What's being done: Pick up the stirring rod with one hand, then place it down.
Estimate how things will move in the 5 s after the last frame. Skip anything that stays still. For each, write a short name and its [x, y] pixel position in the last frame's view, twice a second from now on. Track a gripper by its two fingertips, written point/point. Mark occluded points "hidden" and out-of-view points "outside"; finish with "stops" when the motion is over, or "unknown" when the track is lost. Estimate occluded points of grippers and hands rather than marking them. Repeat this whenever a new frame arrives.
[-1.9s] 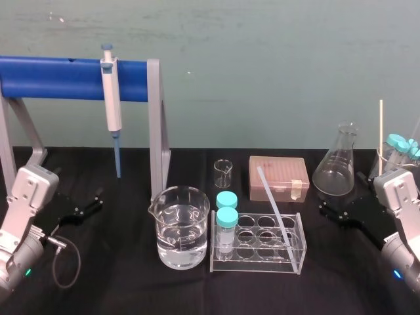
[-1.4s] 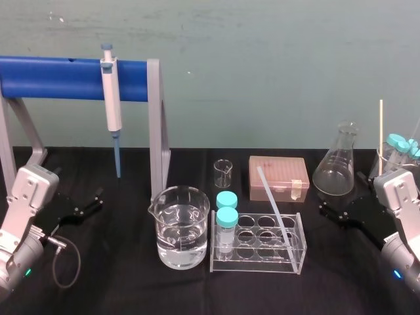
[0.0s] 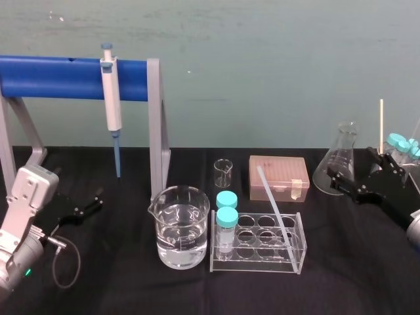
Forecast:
translucent white stirring rod: [278, 219] [278, 219] [278, 219] [278, 219] [278, 219] [279, 219] [280, 219] [282, 210] [286, 200] [296, 163] [306, 125]
robot's right gripper: [327, 165]/[362, 150] [288, 186]/[312, 167] [257, 201]/[280, 177] [247, 203]/[272, 181] [247, 203]/[273, 181] [251, 198]/[267, 185] [260, 193]/[263, 191] [262, 185]/[265, 183] [275, 176]/[278, 174] [296, 126]/[299, 124] [307, 85]/[310, 83]

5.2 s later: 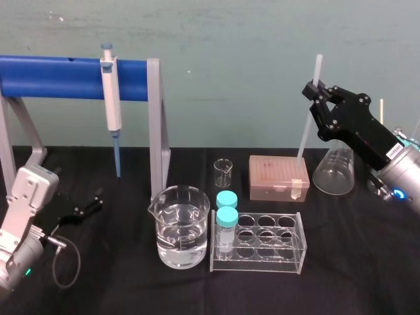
translucent white stirring rod: [310, 110] [309, 115] [307, 121] [306, 124] [305, 125] [305, 126] [303, 140] [300, 172] [295, 194] [291, 203] [287, 211]
robot's right gripper: [305, 84]/[308, 82] [302, 90]/[305, 88] [301, 96]/[304, 94] [299, 99]/[302, 97] [299, 99]/[301, 97] [298, 100]/[301, 98] [293, 114]/[295, 111] [292, 152]/[294, 149] [285, 171]/[287, 169] [281, 180]/[283, 177] [278, 189]/[280, 186]

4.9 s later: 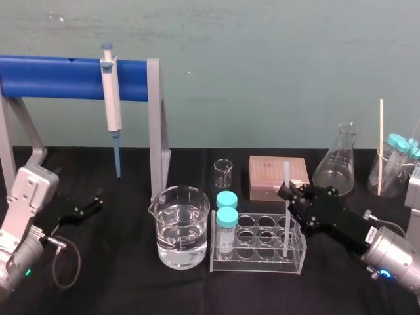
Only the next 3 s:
translucent white stirring rod: [287, 209] [287, 214] [286, 217] [279, 219] [276, 220] stops
robot's right gripper: [278, 187]/[280, 185] [277, 193]/[279, 191] [277, 194]/[279, 191] [270, 198]/[282, 184] [279, 184]/[306, 162] [316, 187]/[350, 178] [316, 186]/[350, 178]

